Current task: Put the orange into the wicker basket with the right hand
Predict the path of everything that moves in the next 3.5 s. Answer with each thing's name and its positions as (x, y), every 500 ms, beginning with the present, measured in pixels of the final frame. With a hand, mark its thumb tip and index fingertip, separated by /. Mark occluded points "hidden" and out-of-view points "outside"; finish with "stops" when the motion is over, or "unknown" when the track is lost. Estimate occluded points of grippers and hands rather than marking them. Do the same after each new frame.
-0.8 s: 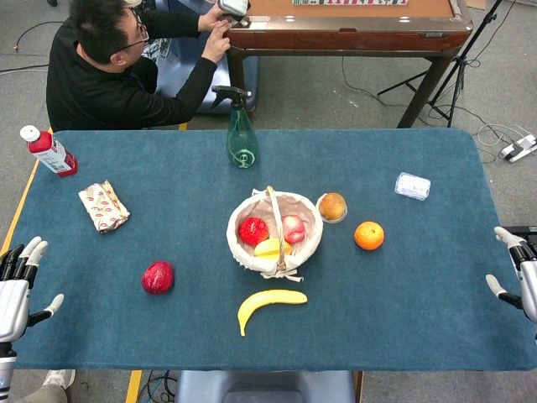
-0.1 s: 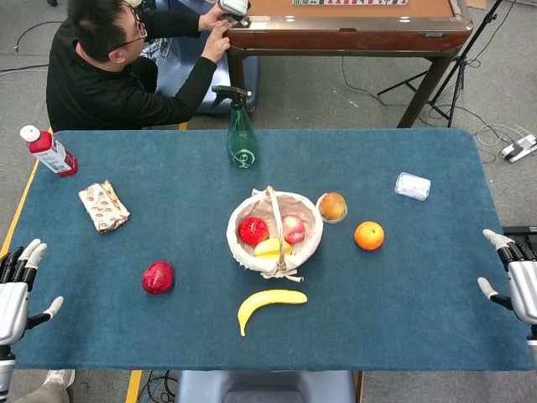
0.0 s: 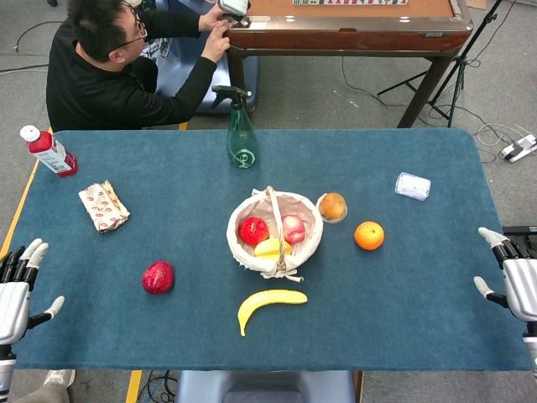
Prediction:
orange: (369, 236) (369, 236) (368, 236) (361, 233) (339, 223) (309, 219) (298, 236) (297, 240)
left robot hand: (62, 298)/(46, 245) (60, 301)/(44, 248) (55, 304)/(38, 251) stops
right robot hand: (476, 279)/(480, 229) (435, 268)/(426, 216) (396, 258)/(385, 218) (365, 249)/(356, 215) (343, 240)/(336, 205) (320, 239)/(302, 194) (327, 234)/(312, 187) (386, 245)/(378, 197)

